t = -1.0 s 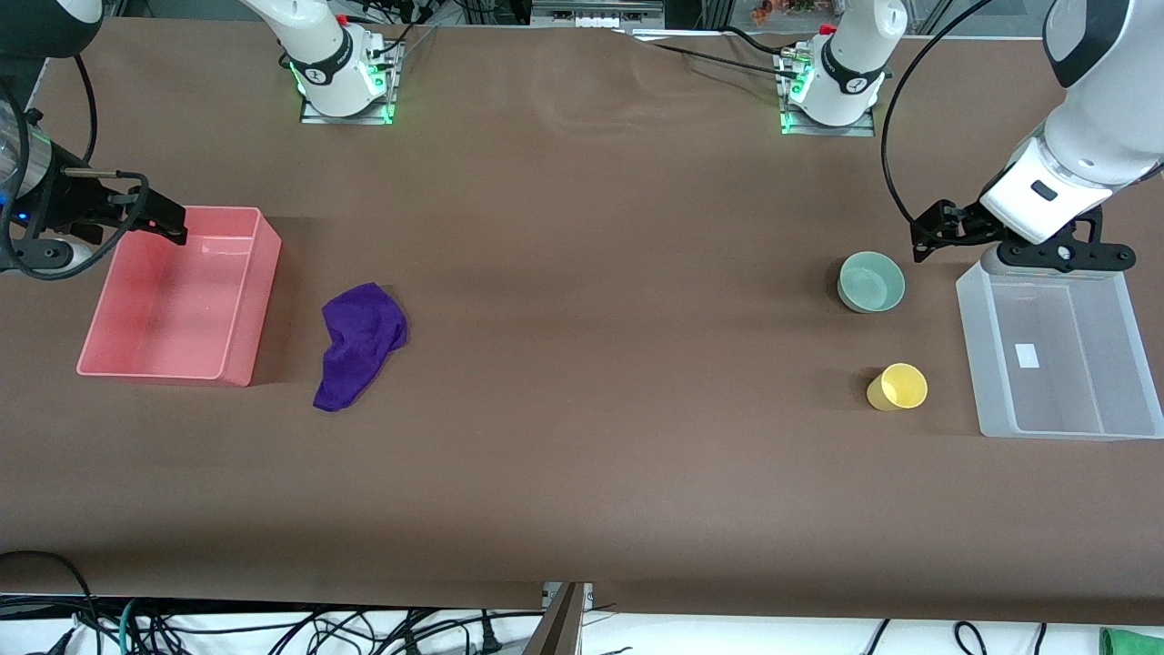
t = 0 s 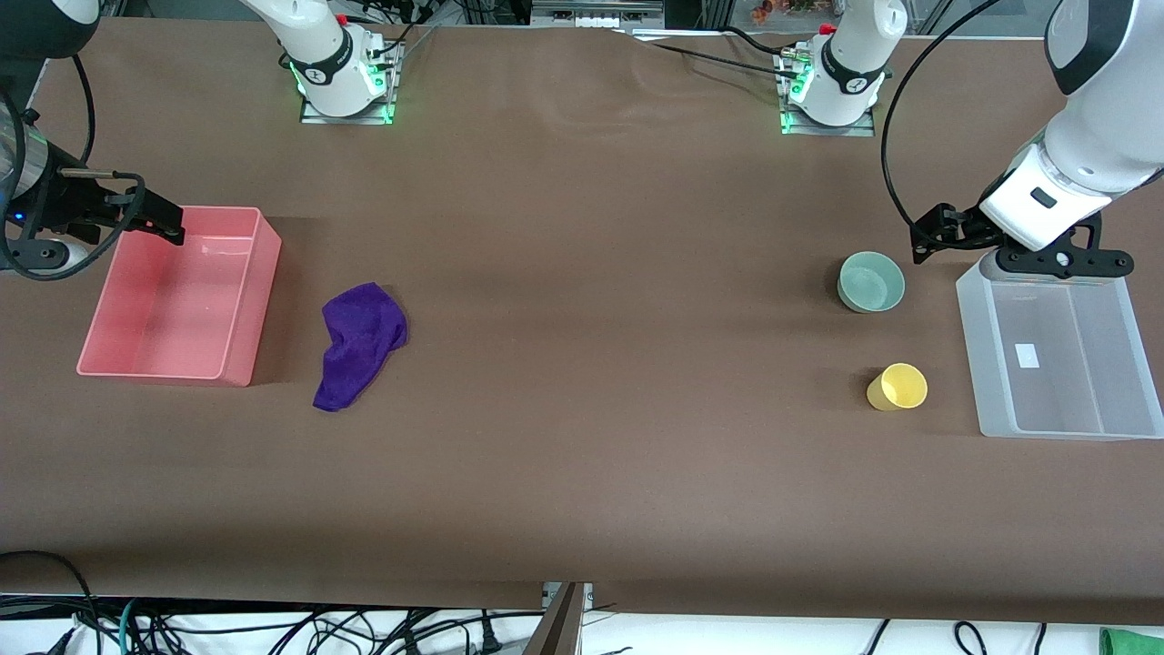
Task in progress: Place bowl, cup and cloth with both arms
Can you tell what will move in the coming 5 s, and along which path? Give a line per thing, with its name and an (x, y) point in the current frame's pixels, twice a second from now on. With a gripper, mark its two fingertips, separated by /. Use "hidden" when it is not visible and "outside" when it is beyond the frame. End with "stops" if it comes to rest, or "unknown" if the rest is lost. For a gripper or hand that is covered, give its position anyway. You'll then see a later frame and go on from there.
purple cloth: (360, 342) (360, 342) (360, 342) (360, 342) (360, 342) (338, 335) (242, 300) (218, 291) stops
green bowl: (871, 282) (871, 282) (871, 282) (869, 284) (866, 285) (913, 288) (1023, 315) (1048, 326) (1043, 332) stops
robot's left gripper: (918, 256)/(987, 260) (913, 239)/(976, 257) (923, 278)/(966, 310) (872, 290)/(905, 318) (881, 304)/(889, 311) (949, 309)/(950, 310) (1086, 335)/(1087, 337) (1056, 357)/(1065, 367) (1022, 342)/(1066, 380) (901, 375)/(940, 393) (907, 391)/(913, 394)
robot's right gripper: (101, 237)/(178, 238) (121, 256)/(195, 256) (215, 324)/(277, 320) (294, 348)/(346, 342) (323, 350)/(368, 344) (349, 349)/(357, 348) (238, 312)/(244, 311) (154, 272)/(160, 270) (166, 268)/(189, 263) (152, 284)/(208, 271) (112, 256)/(181, 248)

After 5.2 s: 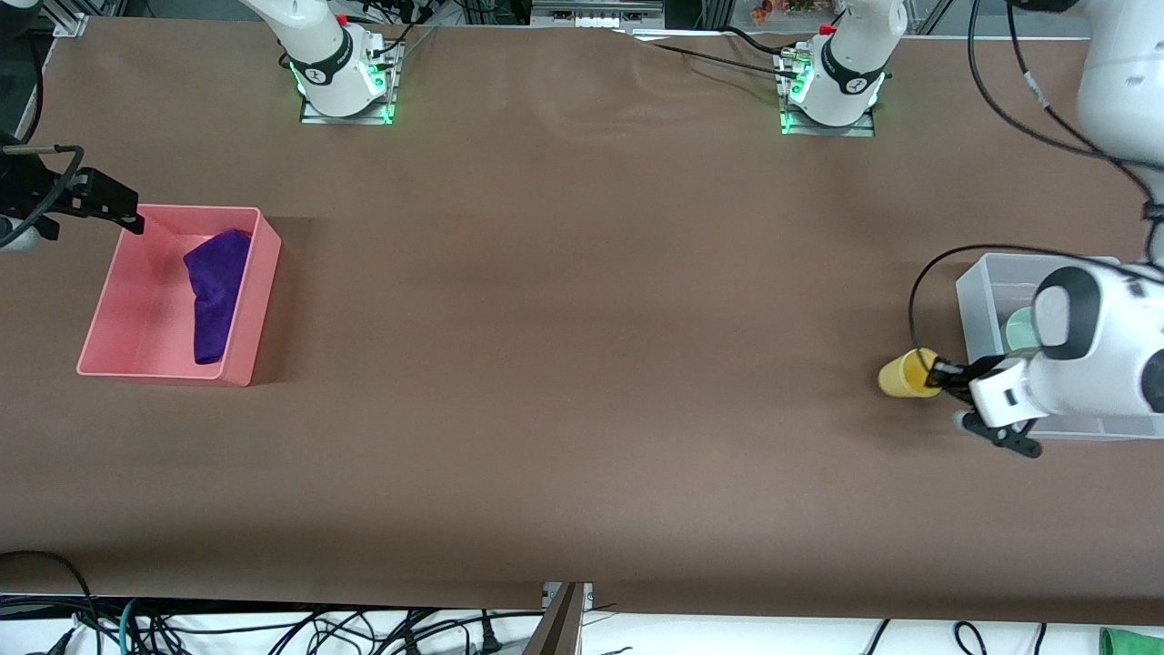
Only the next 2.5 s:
yellow cup: (909, 375) (1055, 307) (1045, 325) (1044, 326) hidden (1044, 326)
robot's left gripper: (927, 382)/(929, 382) (1083, 317)/(1085, 318) (1071, 317)/(1082, 323) (1058, 305)/(1108, 337) (954, 307)/(1015, 327) (927, 268)/(995, 276)
robot's right gripper: (63, 234)/(140, 228) (93, 230)/(167, 230) (94, 236)/(169, 236) stops

